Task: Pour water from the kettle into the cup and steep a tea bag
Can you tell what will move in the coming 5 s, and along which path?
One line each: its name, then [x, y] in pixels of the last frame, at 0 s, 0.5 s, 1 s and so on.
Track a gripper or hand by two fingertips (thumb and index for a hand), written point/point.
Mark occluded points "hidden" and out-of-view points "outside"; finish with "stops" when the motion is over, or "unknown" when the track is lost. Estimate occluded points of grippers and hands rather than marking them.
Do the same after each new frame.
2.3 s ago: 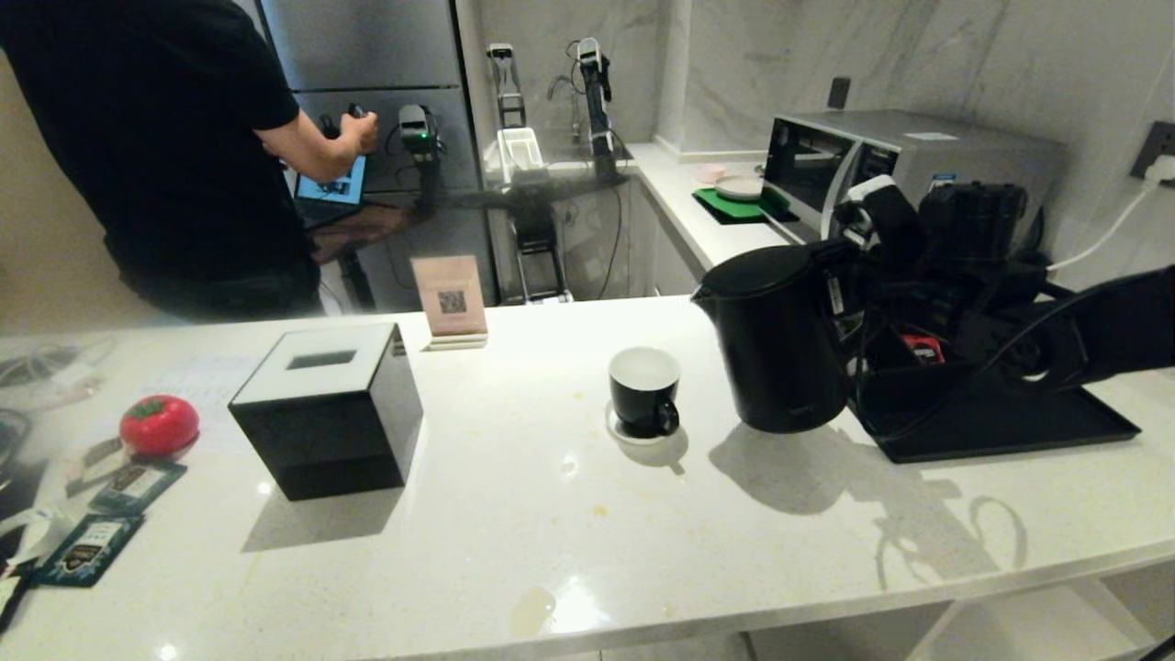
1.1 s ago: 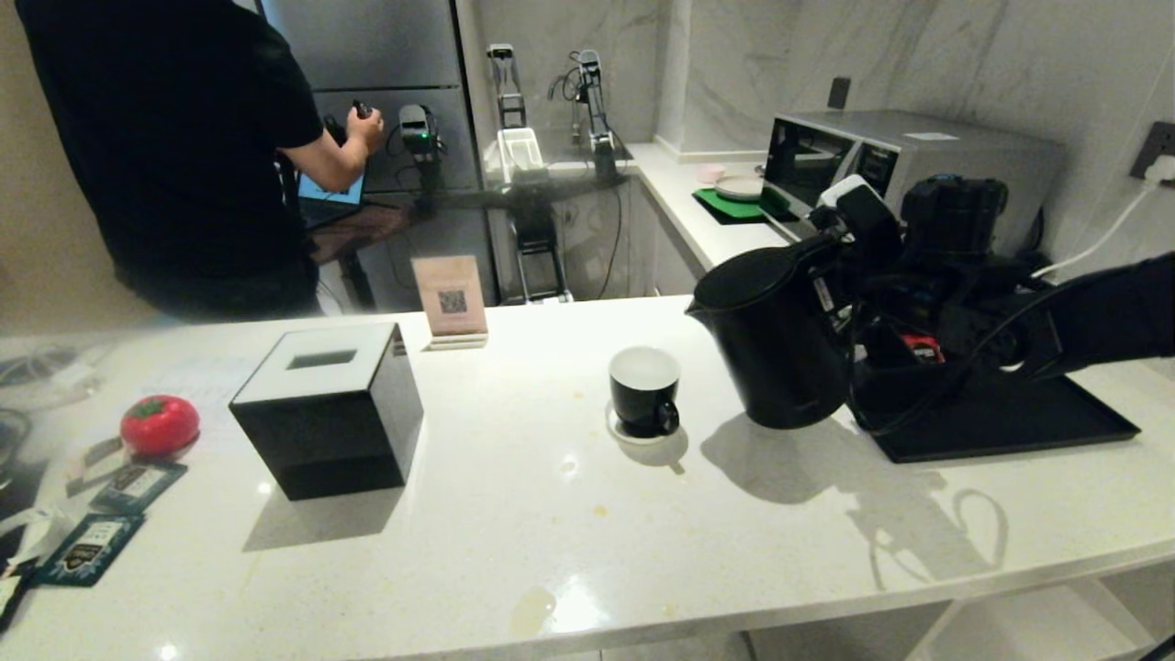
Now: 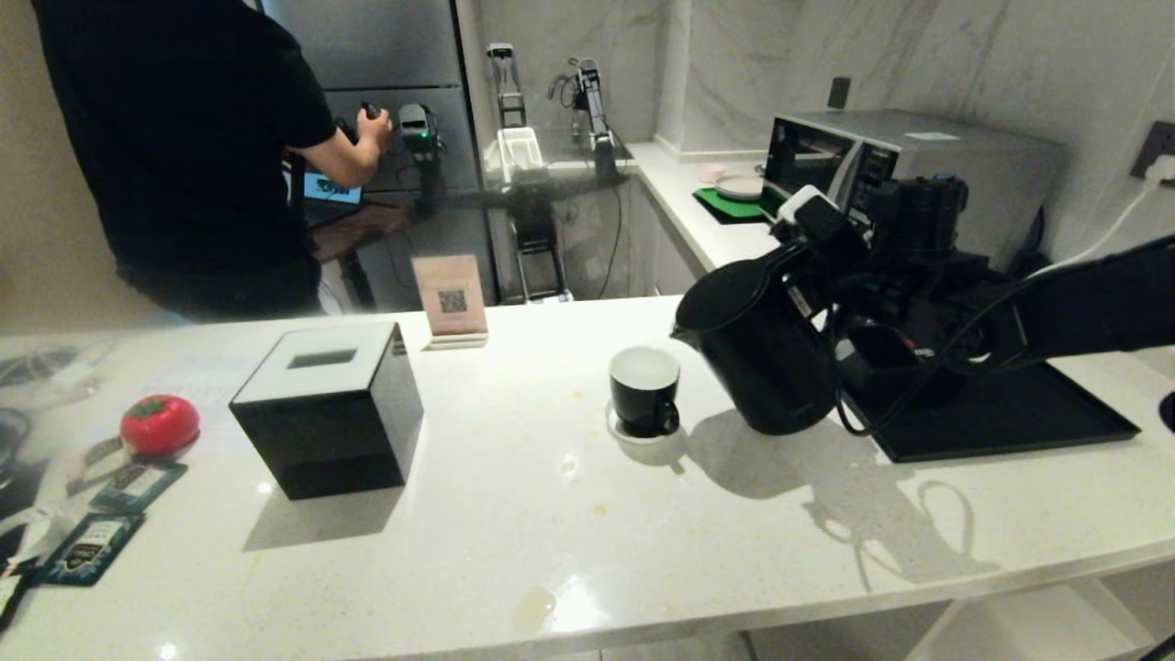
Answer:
human hand on the right: [364, 108]/[386, 112] [364, 109]/[386, 113] [365, 110]/[387, 113] [366, 110]/[388, 114] [367, 112]/[389, 115] [367, 113]/[389, 117] [352, 106]/[373, 107] [323, 106]/[342, 106] [302, 123]/[319, 124] [301, 156]/[317, 158] [300, 189]/[315, 193]
robot's right gripper: [770, 248]/[788, 233] [766, 244]/[783, 229] [766, 241]/[783, 225] [766, 241]/[781, 224] [757, 241]/[772, 223] [755, 242]/[769, 225] [755, 243]/[769, 225] [756, 252]/[768, 234] [754, 252]/[766, 234] [751, 245]/[763, 227] [752, 239]/[763, 221]

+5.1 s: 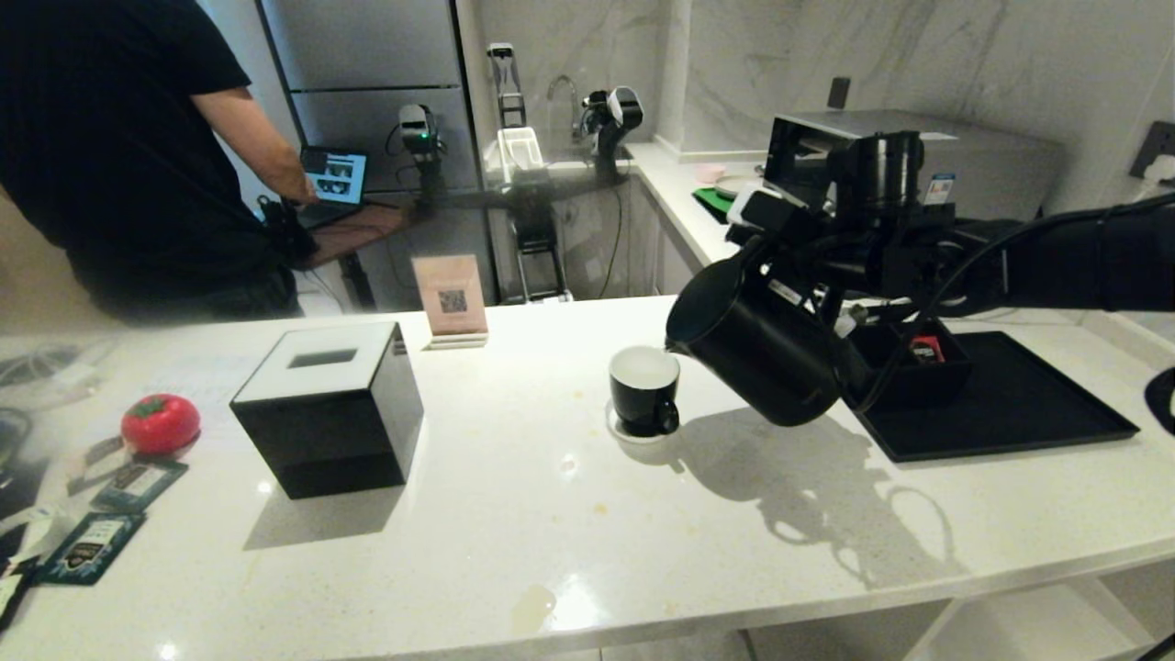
human hand on the right: [299, 198]/[314, 202] [299, 198]/[314, 204] [301, 202]/[317, 206] [303, 205]/[320, 208] [308, 204]/[327, 204] [318, 226]/[334, 222] [320, 277]/[334, 274] [334, 310]/[349, 308] [326, 251]/[345, 253] [319, 192]/[341, 198] [324, 144]/[347, 158]

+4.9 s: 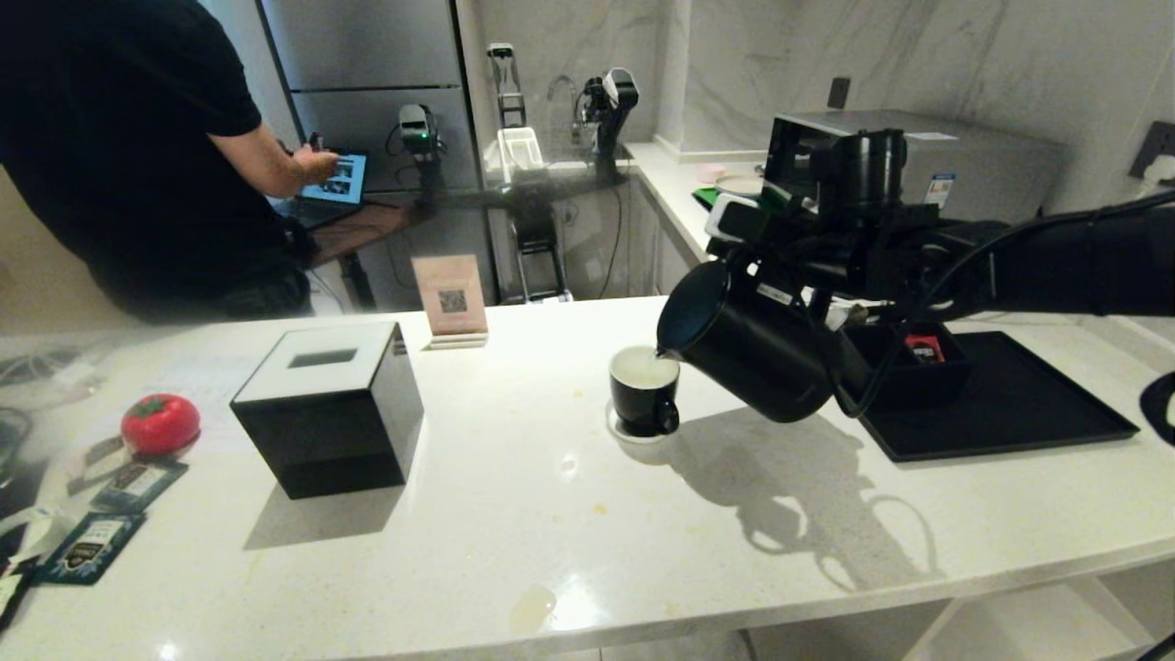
black electric kettle: [749, 336] [749, 334] [749, 332] [744, 325] [740, 318] [767, 303] [783, 291] [811, 282] [882, 279] [982, 283] [1072, 287]
human hand on the right: [314, 149]/[338, 158] [346, 147]/[368, 165] [365, 145]/[387, 165] [371, 144]/[393, 162] [374, 141]/[397, 158] [372, 135]/[395, 149] stops
robot's right gripper: [738, 235]/[747, 217] [738, 235]/[747, 216] [738, 232]/[747, 213] [739, 225]/[750, 208] [745, 218]/[758, 202] [781, 203]/[796, 187] [804, 195]/[821, 180] [839, 190]/[860, 178] [916, 200]/[940, 190] [1039, 204]/[1071, 196] outside

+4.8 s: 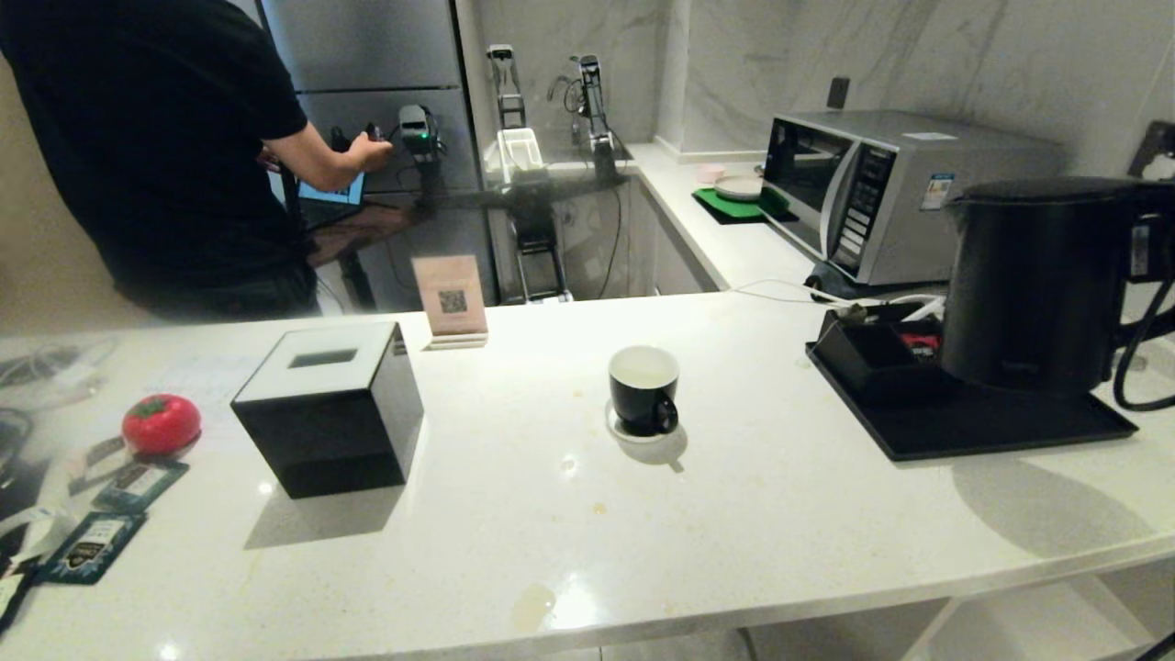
black electric kettle: [1043, 285] [1115, 291] [1127, 304] [1134, 317] [1142, 330] [1108, 321] [1075, 308] [1067, 313] [1064, 320] [1062, 327] [1058, 329]
human hand on the right: [365, 132]/[389, 145] [370, 130]/[394, 142] [370, 136]/[389, 148] [370, 141]/[383, 156] [369, 147]/[376, 163] [366, 145]/[375, 162] [367, 148]/[376, 162] [375, 152]/[384, 165] [384, 156]/[393, 168] [386, 161]/[396, 173] [386, 171]/[395, 182]
human hand on the left: outside outside outside outside outside outside [283, 152]/[290, 160] [290, 154]/[297, 162] [298, 156]/[305, 165] [304, 156]/[312, 165] [308, 156]/[315, 165]
robot's right gripper: [1136, 207]/[1173, 202] outside outside outside outside outside [1164, 263]/outside [1146, 274]/[1173, 277] [1136, 283]/[1164, 286] [1130, 291]/[1157, 294] [1126, 292]/[1153, 295]

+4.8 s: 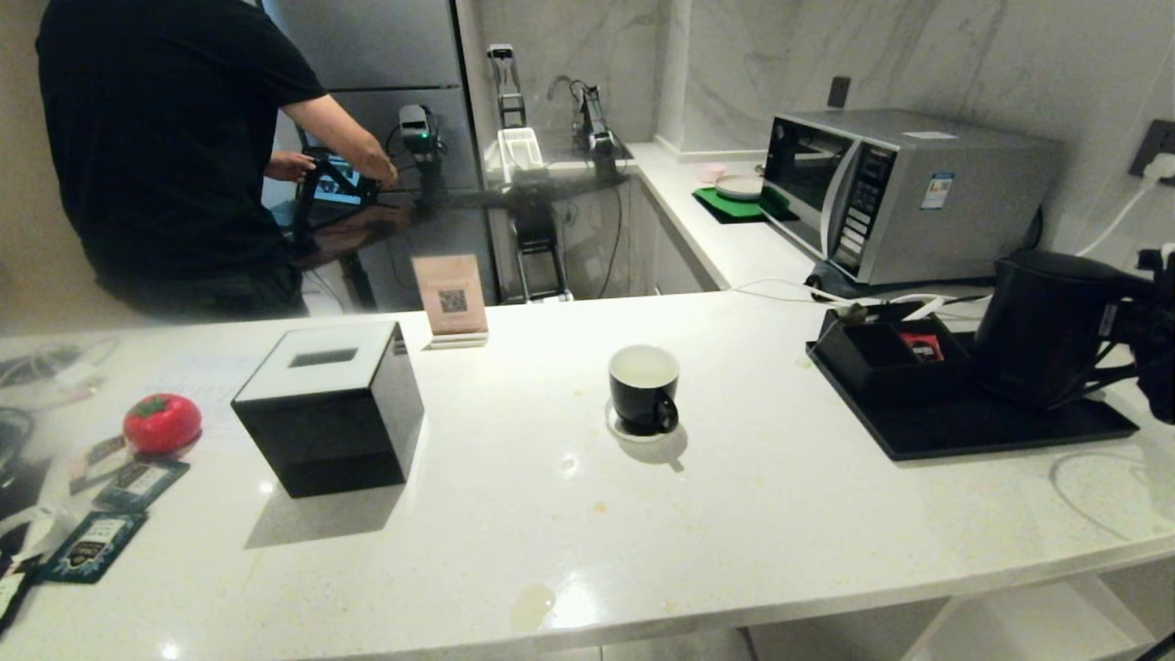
human hand on the right: [386, 167]/[395, 178] [386, 176]/[395, 187] [387, 191]/[397, 204] [389, 194]/[400, 207] [387, 179]/[396, 191] [377, 164]/[386, 175] [354, 127]/[367, 143] [368, 127]/[383, 142] [380, 130]/[395, 143] stops
human hand on the left: [307, 156]/[314, 165] [310, 156]/[317, 165] [314, 158]/[321, 167] [317, 161]/[325, 171] [309, 156]/[316, 166] [293, 151]/[301, 160] [266, 154]/[274, 162] [278, 151]/[287, 162] [292, 151]/[299, 162] stops
robot's right gripper: [1128, 291]/[1155, 294] [1111, 290]/[1167, 296] [1090, 297]/outside [1081, 312]/outside [1081, 329]/outside [1092, 344]/outside [1125, 378]/outside outside [1152, 455]/[1156, 455] [1130, 554]/[1134, 554] outside

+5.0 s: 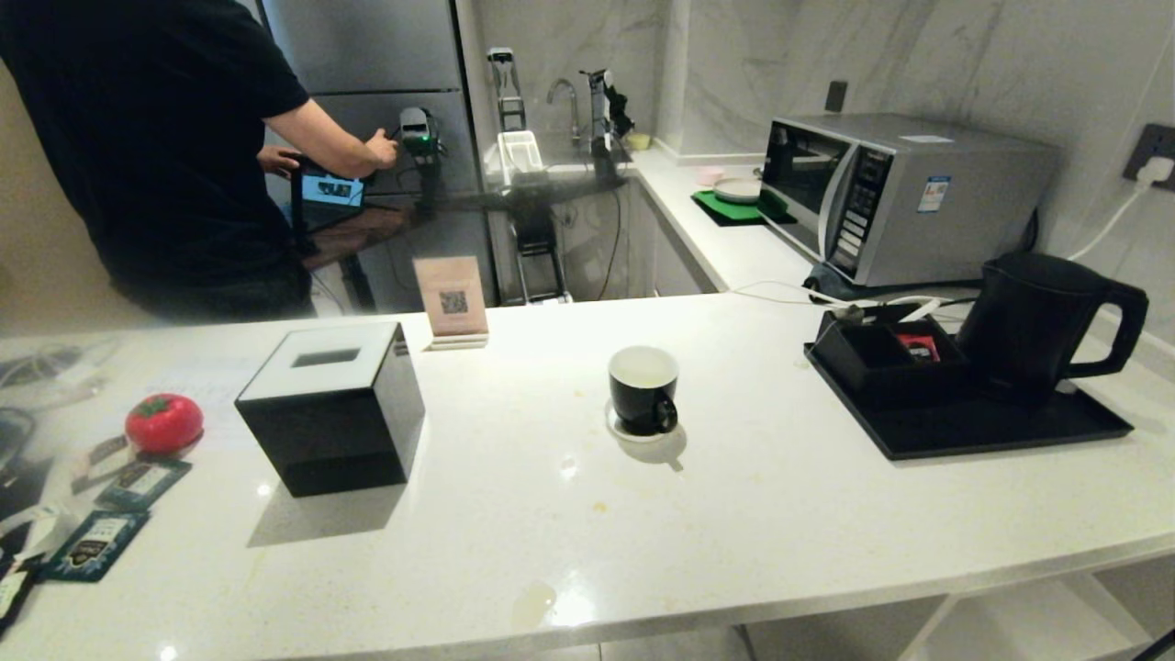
human hand on the right: [382, 130]/[397, 143] [370, 134]/[383, 148] [368, 144]/[378, 158] [381, 157]/[387, 172] [389, 164]/[395, 179] [396, 167]/[400, 181] [399, 170]/[403, 184] [400, 174]/[404, 186] [395, 166]/[401, 179] [381, 148]/[388, 163] [353, 144]/[365, 154]
human hand on the left: [290, 152]/[297, 163] [275, 157]/[284, 165] [272, 158]/[281, 165] [281, 160]/[290, 172] [284, 166]/[295, 177] [286, 168]/[297, 181] [287, 171]/[298, 183] [288, 172]/[299, 185] [280, 169]/[291, 182] [255, 164]/[266, 175] [224, 160]/[237, 173]
robot's right gripper: outside outside outside outside outside outside outside outside outside outside [1166, 362]/[1169, 362]

